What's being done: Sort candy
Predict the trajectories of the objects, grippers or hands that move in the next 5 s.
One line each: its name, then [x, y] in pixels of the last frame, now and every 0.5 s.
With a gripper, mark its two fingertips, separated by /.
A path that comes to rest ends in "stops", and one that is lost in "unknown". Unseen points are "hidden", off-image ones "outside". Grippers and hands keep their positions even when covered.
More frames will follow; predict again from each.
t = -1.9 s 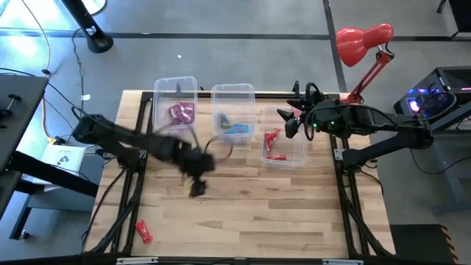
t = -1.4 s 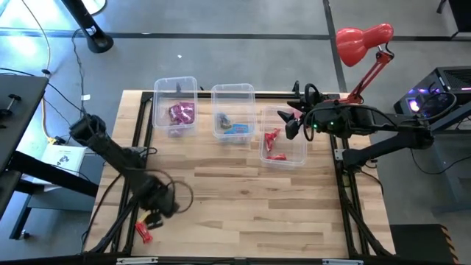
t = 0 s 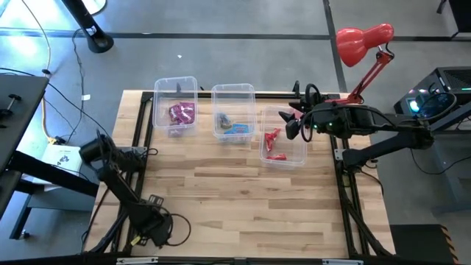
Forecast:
red wrapped candy: hidden hidden [254, 144] [270, 146] [286, 149] stops
robot's left gripper: [152, 214]/[148, 225] [167, 200]/[167, 201] [222, 155]/[222, 155] [281, 138]/[281, 139] [280, 133]/[281, 142] [247, 126]/[249, 136] [203, 131]/[204, 136] [189, 139]/[189, 139] [184, 136]/[184, 136] [185, 141]/[185, 141] [185, 141]/[185, 141]
robot's right gripper: [280, 113]/[289, 105] [281, 114]/[290, 106] [281, 111]/[291, 103] [281, 98]/[291, 90] [290, 93]/[300, 85] [292, 93]/[302, 86] [290, 96]/[299, 89] [288, 104]/[290, 102] [295, 119]/[295, 119] [303, 131]/[303, 131] [289, 143]/[289, 143]

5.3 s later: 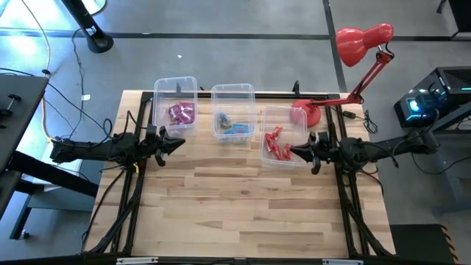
red wrapped candy: [287, 151] [287, 151] [287, 151] [283, 144] [285, 134] [289, 135] [289, 135] [289, 135] [289, 135] [287, 135] [281, 135]
red wrapped candy: [272, 138] [272, 137] [272, 137] [275, 132] stops
red wrapped candy: [277, 152] [277, 151] [277, 151] [274, 146] [272, 143] stops
clear plastic container: [284, 137] [284, 137] [284, 137] [285, 133] [285, 135] [285, 135] [285, 135] [285, 135] [285, 135] [283, 133] [280, 127]
robot's right gripper: [290, 149]/[290, 149] [291, 154]/[291, 154] [291, 161]/[291, 160] [290, 156]/[290, 156] [290, 156]/[290, 156] [290, 156]/[290, 156] [290, 156]/[290, 156] [292, 149]/[292, 149] [300, 142]/[300, 142] [297, 134]/[297, 134] [284, 113]/[284, 113]

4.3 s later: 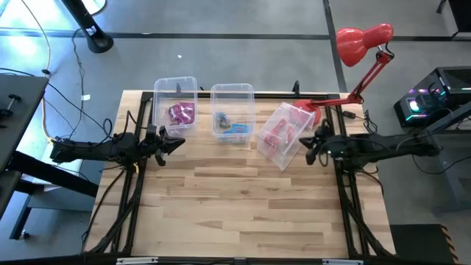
red wrapped candy: [289, 135] [284, 135] [278, 135] [278, 133] [278, 130] [278, 127] [279, 125] [280, 122] stops
red wrapped candy: [277, 129] [276, 131] [274, 133] [270, 130] [269, 128] [271, 128] [272, 126] [272, 121] stops
clear plastic container: [285, 135] [281, 130] [277, 124] [273, 124] [271, 124] [271, 124] [270, 122] [271, 117] stops
robot's right gripper: [299, 140]/[299, 140] [292, 121]/[292, 121] [268, 108]/[268, 108] [258, 116]/[258, 116] [278, 155]/[278, 155] [275, 151]/[275, 151] [274, 155]/[274, 155] [272, 144]/[272, 144] [279, 150]/[279, 150] [281, 152]/[281, 152] [284, 155]/[284, 155]

